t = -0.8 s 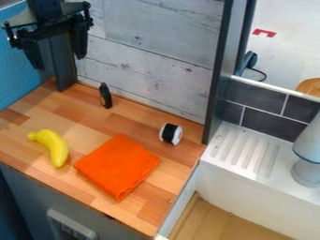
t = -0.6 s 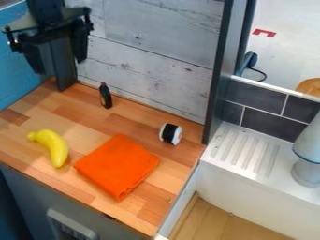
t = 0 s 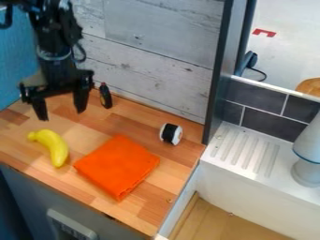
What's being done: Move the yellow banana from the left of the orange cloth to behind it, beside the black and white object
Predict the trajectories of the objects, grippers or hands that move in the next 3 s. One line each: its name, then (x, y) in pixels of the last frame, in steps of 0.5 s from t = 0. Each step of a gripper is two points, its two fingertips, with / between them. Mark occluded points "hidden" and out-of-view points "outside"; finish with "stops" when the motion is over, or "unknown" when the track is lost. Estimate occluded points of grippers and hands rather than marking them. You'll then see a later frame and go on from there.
yellow banana: (52, 146) (50, 146) (48, 148) (50, 145) (80, 126) (109, 121) (138, 117)
black robot gripper: (44, 121)/(81, 113) (35, 140)/(70, 131) (30, 153)/(61, 144) (40, 151)/(63, 143) (70, 131)/(93, 122) (100, 127)/(120, 119) (130, 122)/(146, 116)

